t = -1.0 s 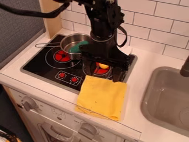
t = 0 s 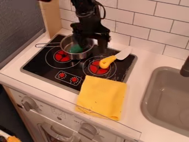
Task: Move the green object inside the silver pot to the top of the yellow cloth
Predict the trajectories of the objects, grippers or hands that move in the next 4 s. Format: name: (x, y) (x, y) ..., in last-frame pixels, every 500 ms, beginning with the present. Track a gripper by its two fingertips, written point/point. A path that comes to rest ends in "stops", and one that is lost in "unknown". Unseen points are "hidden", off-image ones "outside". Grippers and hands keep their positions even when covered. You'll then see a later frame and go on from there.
green toy cucumber: (79, 47) (79, 47) (79, 48) (78, 48) (78, 45) (78, 41) (83, 59) (90, 83) (95, 98)
black robot gripper: (82, 47)/(102, 52) (79, 42)/(97, 48) (73, 41)/(90, 46) (69, 41)/(86, 47) (70, 41)/(85, 45) (73, 41)/(84, 43) (77, 57)/(88, 60) (80, 76)/(94, 83) (83, 88)/(97, 96)

